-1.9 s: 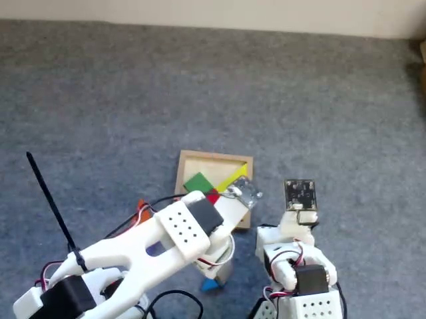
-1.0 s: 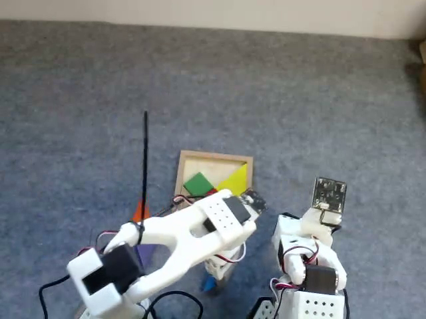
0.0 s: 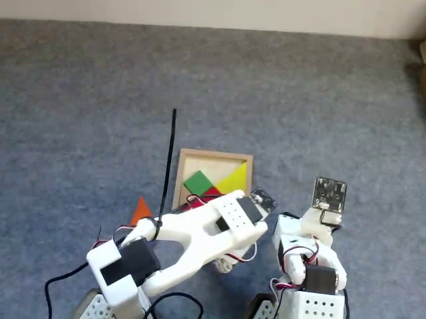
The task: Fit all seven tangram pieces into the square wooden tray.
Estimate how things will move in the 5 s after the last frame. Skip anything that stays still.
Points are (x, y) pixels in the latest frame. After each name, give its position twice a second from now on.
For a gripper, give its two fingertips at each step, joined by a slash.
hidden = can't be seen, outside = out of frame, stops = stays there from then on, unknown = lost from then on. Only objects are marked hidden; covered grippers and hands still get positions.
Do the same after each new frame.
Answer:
small blue triangle: hidden (214, 249) (216, 248) (217, 244) (220, 233) (213, 213) hidden hidden (213, 172) (213, 174) (214, 179)
left gripper: (222, 267)/(214, 253) (224, 249)/(214, 239) (238, 272)/(220, 241) (228, 247)/(216, 236) (232, 237)/(220, 226) (218, 206)/(209, 195) (207, 185)/(204, 173) (209, 181)/(207, 167) (208, 165)/(204, 154) (206, 163)/(199, 153) (203, 169)/(196, 159)

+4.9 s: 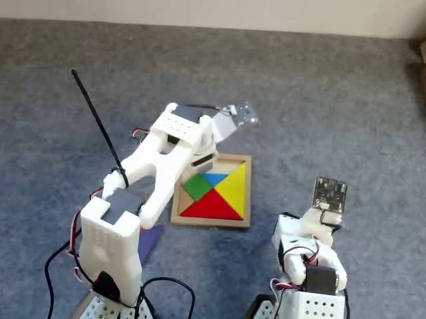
purple triangle: (146, 241) (146, 241) (146, 241) (146, 242) (146, 242) (146, 241) (147, 242) (147, 241) (148, 241) (146, 238) (146, 231)
orange parallelogram: (140, 216) (140, 216) (140, 216) hidden hidden hidden hidden hidden hidden hidden (152, 203)
left gripper: (206, 171)/(199, 161) (194, 158)/(185, 148) (166, 198)/(154, 184) (158, 235)/(145, 219) (152, 255)/(139, 238) (151, 250)/(140, 236) (153, 243)/(141, 230) (153, 244)/(140, 228) (155, 253)/(140, 234) (152, 249)/(140, 233) (151, 236)/(140, 222)

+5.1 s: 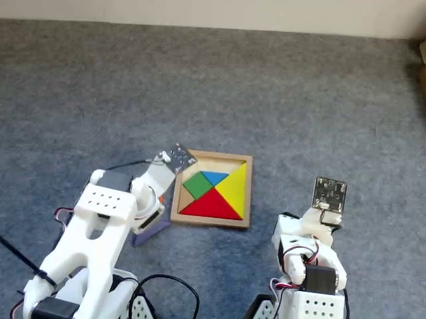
purple triangle: (146, 229) (146, 230) (146, 230) (144, 230) (142, 230) (140, 231) (127, 217) (123, 213) (123, 213) (123, 212) (120, 208)
left gripper: (150, 233)/(140, 219) (154, 237)/(141, 220) (158, 241)/(142, 221) (154, 241)/(139, 221) (148, 239)/(134, 220) (142, 237)/(130, 220) (121, 234)/(109, 215) (112, 221)/(101, 205) (122, 225)/(110, 204) (126, 226)/(114, 202) (125, 223)/(115, 199)

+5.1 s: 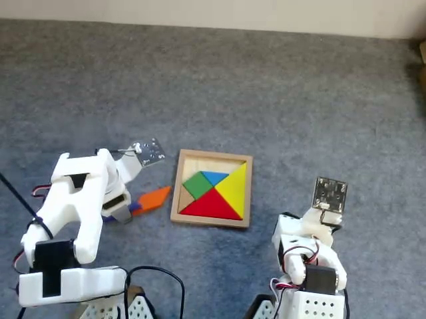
purple triangle: (119, 207) (128, 191) (161, 170) (186, 163) (193, 165) stops
orange parallelogram: (151, 201) (151, 201) (151, 201) (151, 201) (151, 201) (151, 201) (151, 201) (151, 201) (151, 201) (152, 194) (165, 169)
left gripper: (125, 222)/(115, 199) (134, 202)/(124, 182) (168, 180)/(157, 162) (193, 171)/(183, 153) (200, 166)/(190, 150) (181, 167)/(170, 150) (165, 178)/(154, 160) (161, 194)/(150, 175) (156, 210)/(145, 191) (154, 204)/(146, 187) (167, 180)/(161, 162)

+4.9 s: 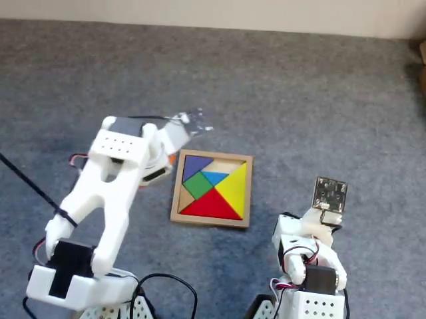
orange parallelogram: (157, 171) (198, 157) (213, 162) (225, 167) (224, 167) stops
left gripper: (160, 181)/(152, 164) (198, 172)/(194, 152) (212, 176)/(210, 156) (224, 179)/(223, 159) (222, 178)/(221, 159) (216, 174)/(216, 157) (215, 172)/(213, 156) (217, 169)/(214, 154) (216, 169)/(213, 155) (205, 181)/(199, 167) (170, 194)/(163, 185)

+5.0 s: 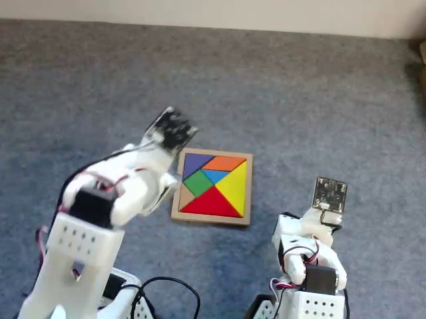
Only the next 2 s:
left gripper: (170, 194)/(163, 185) (120, 217)/(113, 213) (116, 222)/(109, 218) (112, 226)/(105, 224) (110, 229)/(102, 227)

